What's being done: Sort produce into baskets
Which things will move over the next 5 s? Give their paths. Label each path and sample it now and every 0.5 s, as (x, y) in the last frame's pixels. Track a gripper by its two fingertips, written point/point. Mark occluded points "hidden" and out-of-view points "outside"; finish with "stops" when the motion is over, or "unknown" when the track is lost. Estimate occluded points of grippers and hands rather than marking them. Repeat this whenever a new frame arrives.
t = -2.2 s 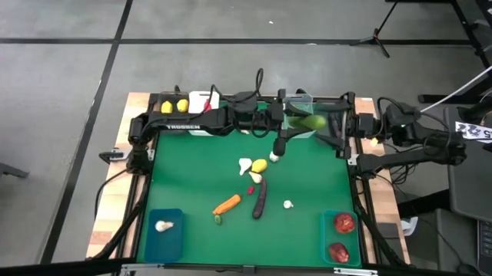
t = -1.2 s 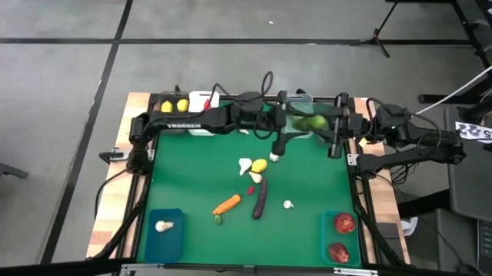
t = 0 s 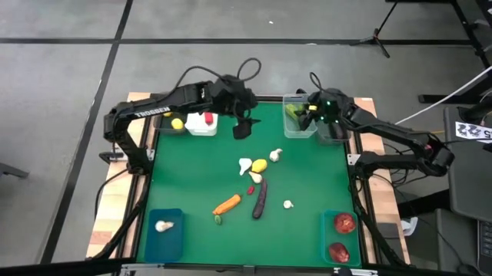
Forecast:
white garlic bulb: (244, 165) (244, 165) (244, 165) (244, 167) (238, 177) (193, 217) (170, 227) stops
robot's left gripper: (258, 105)/(260, 121) (252, 150)/(252, 165) (249, 156)/(252, 170) (247, 160)/(250, 172) (241, 173)/(243, 184) (196, 215)/(196, 225) (164, 229)/(167, 238) (164, 225)/(169, 235) (164, 225)/(168, 236) (164, 233)/(167, 243) (164, 229)/(168, 239)

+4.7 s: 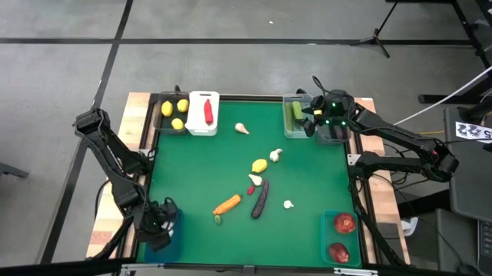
white garlic bulb: (168, 229) (169, 228) (170, 226) (170, 219) (172, 216) hidden (171, 242) (171, 232) stops
robot's left gripper: (164, 230)/(167, 241) (166, 231)/(170, 242) (164, 232)/(167, 243) (162, 219)/(167, 229) (166, 217)/(170, 227) (170, 226)/(173, 238) (179, 216)/(184, 232) (200, 190)/(205, 207) (242, 116)/(254, 131) (237, 116)/(251, 126) (237, 123)/(251, 131)
robot's right gripper: (295, 120)/(302, 111) (295, 120)/(301, 111) (295, 120)/(301, 111) (295, 120)/(301, 111) (295, 120)/(301, 111) (293, 122)/(298, 112) (286, 133)/(284, 121) (286, 133)/(285, 120) (286, 134)/(286, 122) stops

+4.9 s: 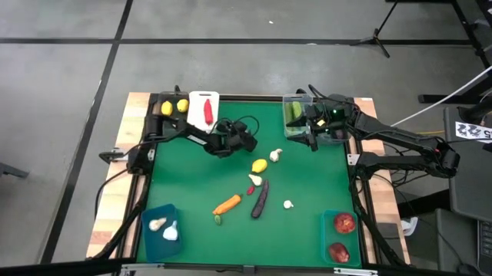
robot's left gripper: (237, 122)/(250, 131) (239, 124)/(249, 129) (242, 126)/(250, 131) (238, 144)/(243, 152) (189, 201)/(190, 211) (154, 230)/(157, 240) (158, 213)/(165, 228) (222, 180)/(228, 196) (230, 188)/(238, 202) (231, 194)/(237, 204) (234, 171)/(238, 175)

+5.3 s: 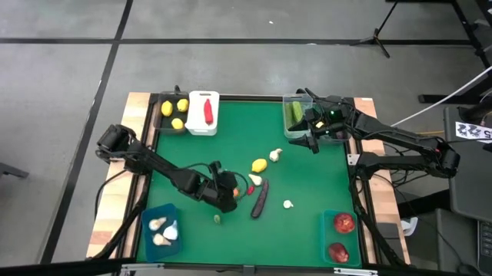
orange carrot: (226, 198) (226, 197) (225, 195) (226, 191) (224, 176) (214, 120) (210, 104) (212, 117) stops
robot's left gripper: (235, 179)/(238, 185) (229, 190)/(233, 204) (224, 189)/(230, 202) (225, 193)/(228, 198) (229, 182)/(232, 186) (214, 118)/(218, 120) (208, 105)/(213, 107) (216, 110)/(226, 115) (246, 158)/(252, 170) (259, 165)/(267, 176) (263, 152)/(271, 163)

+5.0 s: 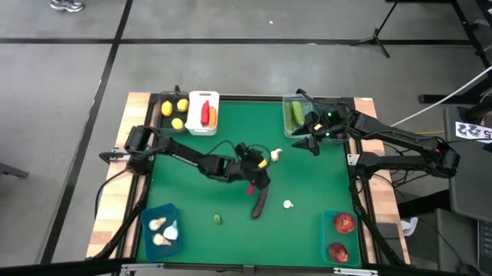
purple eggplant: (261, 199) (261, 199) (261, 199) (261, 199) (261, 199) hidden hidden (261, 199) (262, 199) (262, 201) (247, 169)
robot's left gripper: (263, 154)/(270, 165) (266, 146)/(273, 157) (266, 144)/(272, 158) (257, 140)/(261, 153) (262, 189)/(253, 199) (271, 175)/(274, 189) (276, 191)/(280, 205) (265, 193)/(274, 203) (261, 197)/(271, 206) (263, 203)/(267, 207) (241, 155)/(249, 160)
robot's right gripper: (292, 145)/(292, 135) (293, 138)/(297, 128) (299, 136)/(306, 127) (303, 126)/(313, 119) (300, 128)/(309, 120) (299, 129)/(308, 121) (299, 131)/(307, 122) (299, 131)/(308, 123) (300, 132)/(308, 123) (300, 132)/(308, 123) (293, 123)/(295, 112)

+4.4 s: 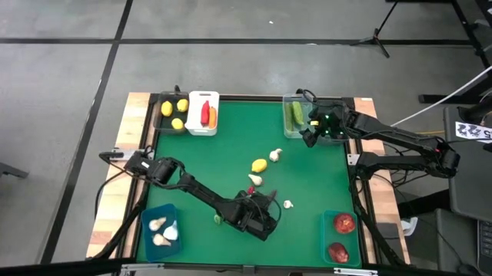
purple eggplant: (264, 205) (249, 174) (233, 142) (251, 149) (273, 146) (269, 140) (264, 134) (260, 129) (261, 126) (261, 127) (298, 125)
robot's left gripper: (263, 203)/(267, 208) (250, 162)/(257, 167) (231, 141)/(238, 144) (250, 144)/(255, 150) (272, 144)/(274, 152) (263, 129)/(264, 137) (263, 128)/(264, 136) (263, 128)/(265, 137) (263, 126)/(265, 135) (264, 129)/(266, 142) (245, 121)/(252, 136)
robot's right gripper: (300, 132)/(308, 123) (291, 125)/(294, 114) (303, 126)/(300, 111) (289, 125)/(288, 111) (301, 126)/(301, 111) (302, 121)/(302, 105) (282, 127)/(280, 111) (264, 130)/(260, 114) (259, 127)/(258, 116) (259, 124)/(258, 121) (273, 117)/(273, 114)

